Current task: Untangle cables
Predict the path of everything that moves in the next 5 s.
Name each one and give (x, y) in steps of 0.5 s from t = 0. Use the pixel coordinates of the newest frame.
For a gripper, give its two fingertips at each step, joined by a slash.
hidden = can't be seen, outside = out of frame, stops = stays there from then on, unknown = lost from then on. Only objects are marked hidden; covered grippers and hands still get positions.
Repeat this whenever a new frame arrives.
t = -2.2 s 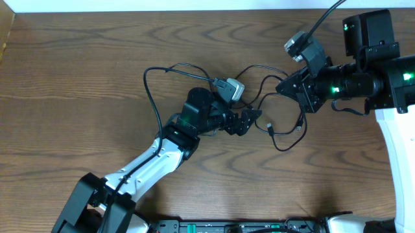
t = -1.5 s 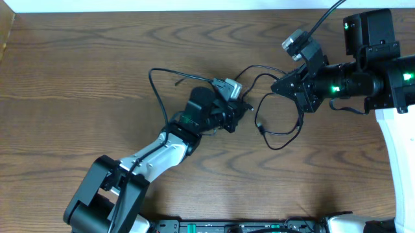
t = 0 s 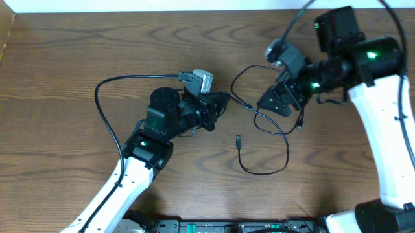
black USB cable: (246, 129) (245, 131) (248, 128) (251, 124) (253, 120) (253, 120) (261, 118) (288, 95) (354, 98) (390, 110) (395, 107)
robot's left gripper: (227, 94)/(229, 95) (225, 98)/(227, 99) (221, 97)/(224, 99) (224, 92)/(227, 93) (229, 92)/(231, 93) (230, 93)/(232, 94) (228, 92)/(234, 95) (223, 96)/(240, 104) (218, 108)/(235, 118) (218, 102)/(237, 113) (215, 104)/(235, 115)
robot's right gripper: (258, 104)/(274, 85) (245, 108)/(256, 91) (247, 103)/(258, 87) (241, 109)/(251, 91) (241, 105)/(250, 89) (243, 105)/(248, 95) (250, 91)/(250, 91) (290, 49)/(290, 49) outside outside outside

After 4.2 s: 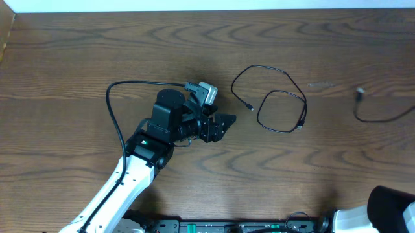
black USB cable: (388, 111) (392, 109) (396, 107) hidden hidden hidden hidden hidden (414, 115) stops
robot's left gripper: (218, 108)/(235, 118) (217, 102)/(236, 113) (217, 105)/(237, 116) (220, 104)/(242, 116) (219, 105)/(242, 116) (218, 107)/(241, 118) (218, 108)/(241, 118) (218, 108)/(241, 118) (219, 109)/(243, 119) (220, 114)/(243, 124) (217, 117)/(241, 127)

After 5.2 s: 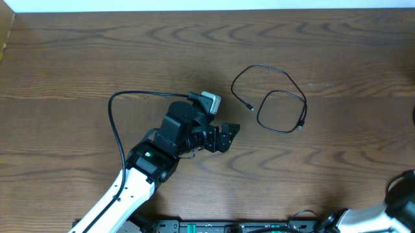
thin black cable: (274, 99) (274, 99) (274, 99) (274, 99) (274, 99) (274, 99) (272, 97) (251, 106) (277, 109) (274, 115) (273, 114)
robot's left gripper: (215, 117)/(239, 127) (183, 116)/(212, 120) (146, 133)/(177, 124) (148, 135)/(180, 126) (149, 136)/(182, 126) (165, 132)/(196, 126) (172, 128)/(203, 124) (194, 117)/(224, 118) (231, 103)/(255, 116) (254, 104)/(268, 126) (253, 104)/(265, 127)
robot's right gripper: outside (355, 81)/(389, 93) (299, 95)/(328, 98) (303, 104)/(333, 111) (299, 105)/(329, 114) (292, 107)/(320, 116) (303, 105)/(303, 105) (286, 101)/(286, 101) (295, 93)/(295, 93) (284, 109)/(284, 109) (282, 106)/(282, 106)

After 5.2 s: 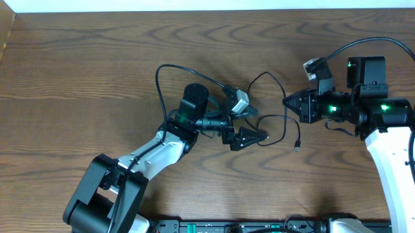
thin black cable: (273, 114) (272, 113) (271, 111) (270, 110) (273, 115) (278, 120) (278, 120) (278, 120) (274, 115) (262, 110) (257, 110)
robot's left gripper: (259, 113)/(265, 138) (270, 120)/(278, 146) (273, 122)/(279, 132) (271, 112)/(277, 122) (263, 106)/(268, 116) (257, 107)/(262, 117) (242, 113)/(251, 119) (240, 114)/(249, 120) (240, 115)/(249, 121) (237, 119)/(248, 125) (255, 131)/(267, 149)
robot's right gripper: (284, 100)/(284, 100) (280, 98)/(280, 98) (278, 99)/(278, 99) (279, 99)/(279, 99) (283, 99)/(283, 99) (296, 101)/(315, 104) (293, 113)/(313, 119) (291, 116)/(310, 123) (298, 119)/(305, 121) (280, 115)/(280, 115) (286, 94)/(286, 94)

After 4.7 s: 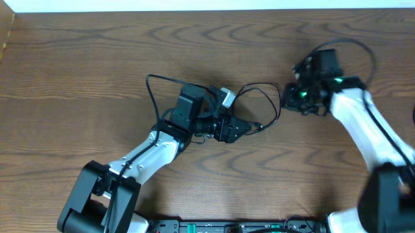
robot's left gripper: (237, 119)/(251, 128) (262, 135)/(273, 157) (241, 117)/(261, 137) (239, 118)/(259, 137) (250, 119)/(261, 131) (248, 118)/(264, 136) (250, 124)/(254, 127) (243, 111)/(247, 114) (235, 113)/(241, 117) (235, 119)/(247, 129) (242, 120)/(255, 133)
robot's right gripper: (282, 102)/(282, 102) (289, 99)/(289, 99) (292, 101)/(301, 103) (292, 101)/(302, 103) (292, 101)/(303, 103) (291, 100)/(303, 103) (290, 100)/(303, 103) (291, 100)/(305, 104) (290, 98)/(306, 103) (285, 107)/(296, 110) (295, 113)/(306, 117)

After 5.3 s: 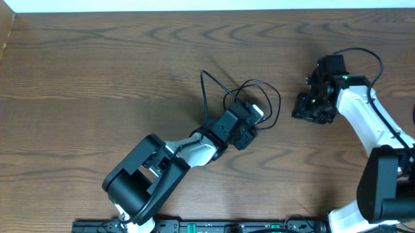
thin black cable: (254, 105) (242, 101) (250, 100) (249, 100) (247, 97) (246, 97) (241, 97) (241, 98) (256, 99) (282, 111) (297, 118)
robot's left gripper: (243, 120)/(255, 133) (249, 127)/(250, 128) (251, 112)/(252, 114) (249, 109)/(250, 111) (244, 107)/(246, 108) (243, 106)/(245, 108) (243, 107)/(245, 109) (235, 108)/(239, 111) (224, 104)/(243, 121) (223, 111)/(241, 127) (224, 110)/(242, 126)
robot's right gripper: (294, 114)/(305, 117) (294, 105)/(309, 108) (295, 105)/(311, 109) (278, 102)/(299, 99) (252, 111)/(263, 101) (224, 124)/(230, 112) (216, 123)/(219, 114) (219, 117)/(219, 117) (243, 103)/(243, 103) (273, 96)/(273, 96) (311, 108)/(311, 108)

